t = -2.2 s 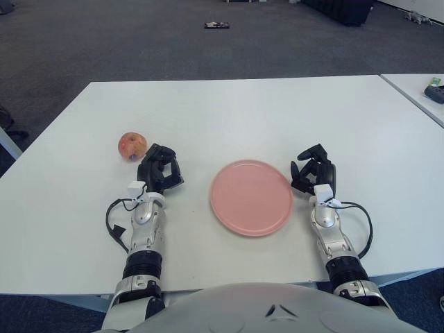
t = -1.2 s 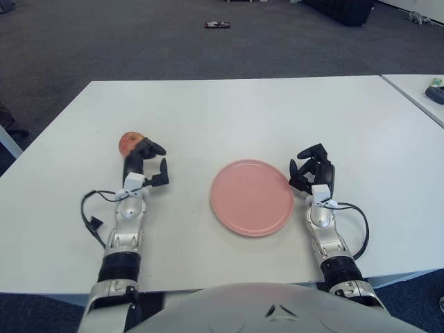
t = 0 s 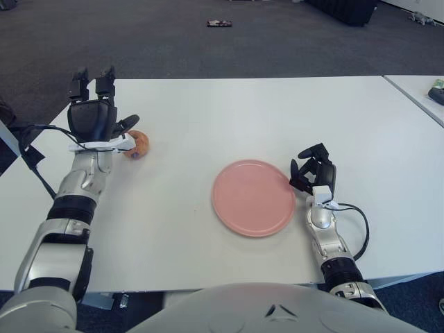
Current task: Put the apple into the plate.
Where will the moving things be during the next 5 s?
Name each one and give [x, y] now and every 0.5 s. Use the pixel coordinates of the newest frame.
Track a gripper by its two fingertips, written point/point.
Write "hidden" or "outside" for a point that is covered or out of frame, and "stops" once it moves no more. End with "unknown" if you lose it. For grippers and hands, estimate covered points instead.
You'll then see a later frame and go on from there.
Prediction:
left gripper: [138, 117]/[112, 67] [146, 133]/[130, 82] [149, 139]/[137, 94] [153, 149]/[149, 111] [151, 153]/[148, 121] [150, 155]/[147, 122] [148, 160]/[146, 124] [146, 162]/[146, 130] [137, 162]/[146, 138] [136, 160]/[145, 139] [136, 154]/[140, 135]
right gripper: [293, 160]/[298, 157] [293, 160]/[299, 157] [294, 160]/[299, 157] [295, 161]/[300, 158] [296, 162]/[301, 159] [296, 162]/[301, 159] [298, 162]/[302, 160] [299, 163]/[304, 160] stops

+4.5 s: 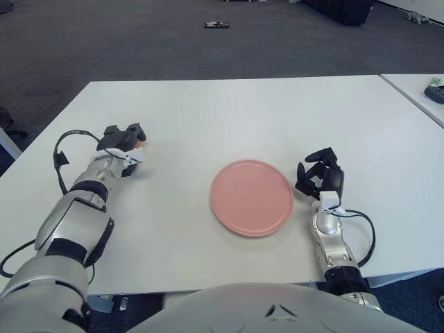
red apple: [129, 148] [127, 147] [135, 147] [153, 140] [170, 127] [193, 126] [215, 153] [227, 164] [236, 171] stops
left gripper: [136, 160]/[145, 139] [136, 154]/[140, 135] [144, 149]/[143, 130] [160, 141]/[159, 122] [175, 133]/[177, 112] [197, 139]/[204, 116] [217, 163]/[227, 149] [227, 177]/[240, 173] [235, 189]/[250, 195] stops

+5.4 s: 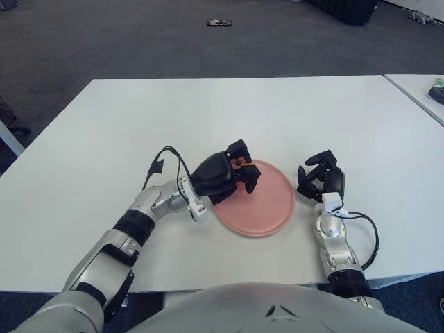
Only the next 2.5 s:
red apple: [238, 171] [243, 169] [249, 167] [248, 167] stops
left gripper: [235, 188]/[249, 192] [235, 176]/[244, 174] [234, 164]/[238, 156] [215, 161]/[218, 143] [191, 161]/[194, 132] [181, 155]/[185, 146]

